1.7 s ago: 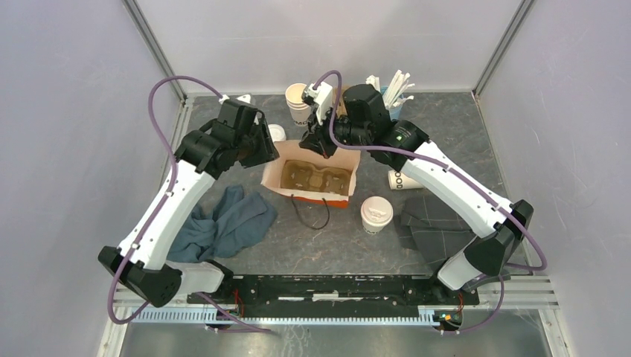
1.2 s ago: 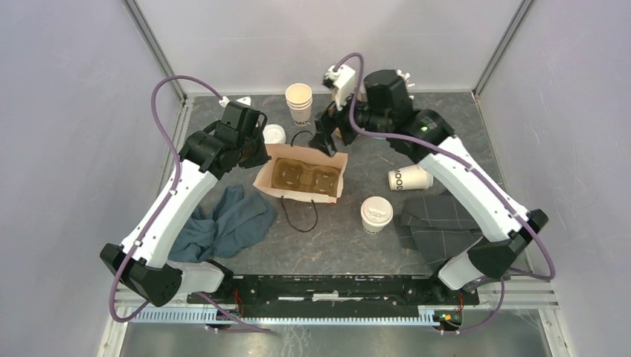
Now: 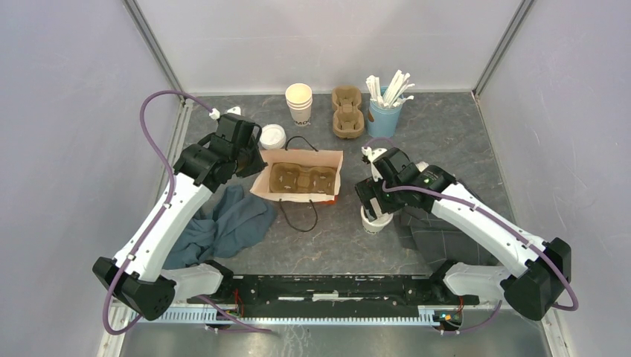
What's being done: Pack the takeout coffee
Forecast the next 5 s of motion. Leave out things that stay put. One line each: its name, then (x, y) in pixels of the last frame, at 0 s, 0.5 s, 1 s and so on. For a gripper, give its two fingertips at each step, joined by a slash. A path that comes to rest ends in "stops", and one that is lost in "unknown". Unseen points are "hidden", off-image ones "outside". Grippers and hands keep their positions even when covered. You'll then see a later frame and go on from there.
white lidded coffee cup: (376, 215) (376, 215) (376, 214) (374, 193) (351, 168) (305, 184) (288, 188) hidden hidden hidden hidden
robot's left gripper: (263, 164)/(263, 164) (262, 164)/(262, 164) (262, 164)/(262, 164) (265, 165)/(265, 165) (263, 166)/(263, 166) (264, 166)/(264, 166) (262, 170)/(262, 170) (262, 169)/(262, 169) (267, 173)/(267, 173) stops
robot's right gripper: (367, 214)/(392, 202) (365, 214)/(389, 202) (367, 215)/(388, 204) (372, 202)/(392, 187) (355, 180)/(366, 152) (303, 210)/(306, 178) (296, 199)/(299, 168) (298, 196)/(296, 168) stops

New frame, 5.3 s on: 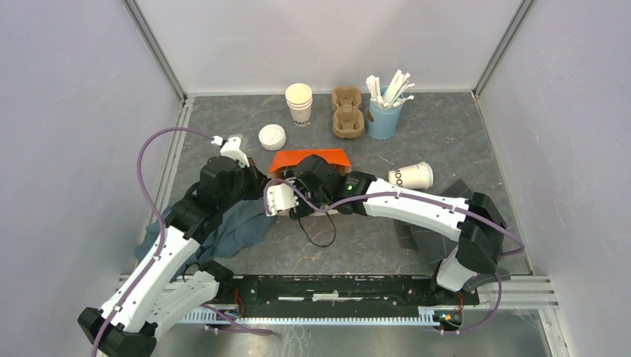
robot's left gripper: (270, 179)/(270, 179) (271, 180)/(271, 180) (271, 180)/(271, 180) (269, 179)/(269, 179) (268, 179)/(268, 179) (268, 179)/(268, 179) (271, 178)/(271, 178) (279, 178)/(279, 178) (282, 178)/(282, 178) (251, 184)/(269, 175) (240, 181)/(251, 175)
robot's right gripper: (304, 197)/(300, 173) (304, 186)/(301, 162) (296, 187)/(293, 164) (296, 186)/(295, 162) (296, 186)/(296, 163) (295, 187)/(295, 164) (295, 186)/(298, 163) (299, 195)/(304, 171) stops

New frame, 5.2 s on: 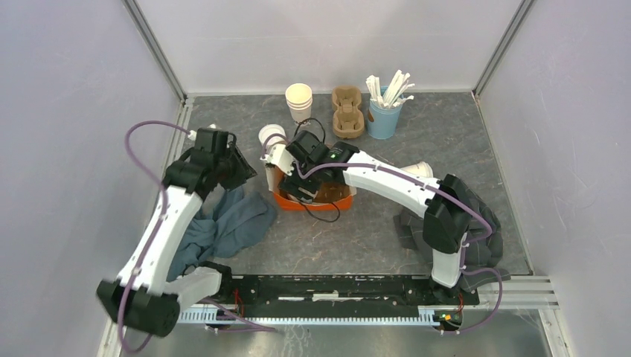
robot's left gripper: (246, 179)/(255, 173) (276, 190)/(279, 188) (278, 190)/(280, 189) (277, 191)/(280, 190) (274, 192)/(277, 190) (263, 187)/(267, 185) (257, 189)/(264, 185) (251, 174)/(260, 169) (245, 166)/(256, 162) stops
robot's right gripper: (300, 198)/(308, 177) (295, 196)/(304, 176) (291, 194)/(301, 175) (288, 195)/(302, 172) (293, 193)/(309, 170) (292, 183)/(310, 160) (303, 154)/(326, 127) (415, 105)/(452, 101) (421, 165)/(446, 176) (416, 164)/(432, 185) (414, 170)/(428, 192)

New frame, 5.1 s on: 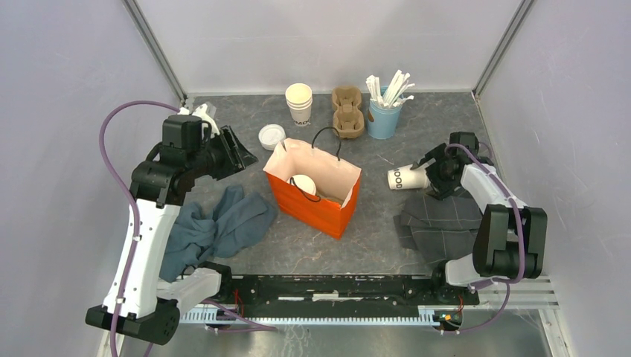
white cup with black lettering: (409, 178) (410, 179) (405, 168) (388, 127) (370, 87) (363, 73) (381, 120) (392, 160) (392, 166) (381, 167) (379, 171)
white plastic cup lid: (427, 175) (423, 172) (415, 156) (397, 112) (379, 68) (371, 54) (383, 110) (393, 154) (392, 160) (381, 161) (379, 165)
robot's left gripper: (244, 165)/(257, 159) (244, 164)/(257, 159) (243, 159)/(257, 153) (250, 128)/(265, 122) (278, 93)/(285, 88) (297, 87)/(300, 84) (296, 102)/(302, 95) (286, 130)/(293, 124) (285, 143)/(294, 137) (282, 146)/(291, 141) (282, 146)/(291, 142)
robot's right gripper: (413, 169)/(427, 191) (409, 166)/(423, 187) (408, 165)/(423, 179) (391, 130)/(409, 130) (377, 72)/(394, 59) (352, 76)/(365, 63) (372, 118)/(394, 107) (381, 171)/(402, 163) (380, 173)/(400, 166) (370, 174)/(390, 166) (363, 178)/(382, 169)

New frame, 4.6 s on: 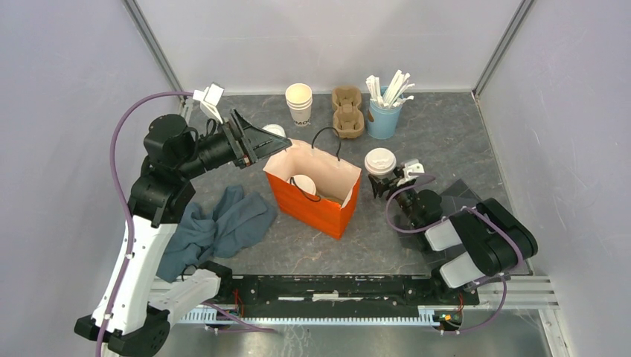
white cup with black lettering: (380, 167) (378, 171) (377, 176) (377, 179) stops
white plastic cup lid: (380, 161) (378, 166) (377, 171) (377, 174) stops
robot's left gripper: (282, 146)/(291, 141) (282, 146)/(291, 142) (282, 146)/(292, 141) (283, 146)/(292, 141) (283, 142)/(293, 138) (286, 136)/(295, 132) (287, 133)/(297, 129) stops
robot's right gripper: (369, 175)/(388, 166) (362, 178)/(381, 169) (361, 183)/(382, 172) (363, 188)/(386, 177) (371, 194)/(396, 186) (374, 163)/(397, 156) (371, 174)/(392, 167) (367, 170)/(390, 160) (367, 173)/(390, 162) stops

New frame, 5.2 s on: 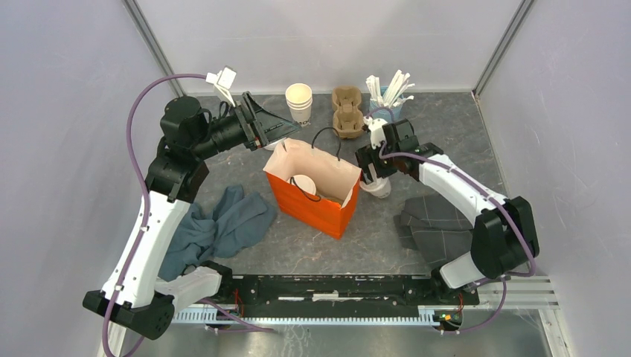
white cup with black lettering: (376, 181) (396, 200) (400, 204) (400, 205) (400, 205) (392, 198) (387, 188) stops
white plastic cup lid: (373, 178) (381, 199) (383, 203) (382, 205) (381, 206) (376, 199) (371, 171) (358, 121) (329, 77) (316, 78) (314, 83)
robot's left gripper: (291, 130)/(300, 126) (292, 128)/(302, 124) (294, 127)/(303, 124) (295, 128)/(304, 126) (295, 130)/(304, 127) (295, 130)/(304, 127) (294, 130)/(302, 128) (301, 102)/(311, 95) (304, 86)/(310, 75) (307, 79)/(308, 72) (301, 79)/(301, 77)
robot's right gripper: (362, 178)/(382, 168) (374, 185)/(397, 179) (377, 189)/(398, 183) (376, 202)/(394, 196) (384, 198)/(391, 195) (381, 194)/(385, 192) (378, 179)/(380, 179) (368, 106)/(369, 106) (344, 74)/(345, 74) (332, 76)/(331, 77) (338, 87)/(340, 92)

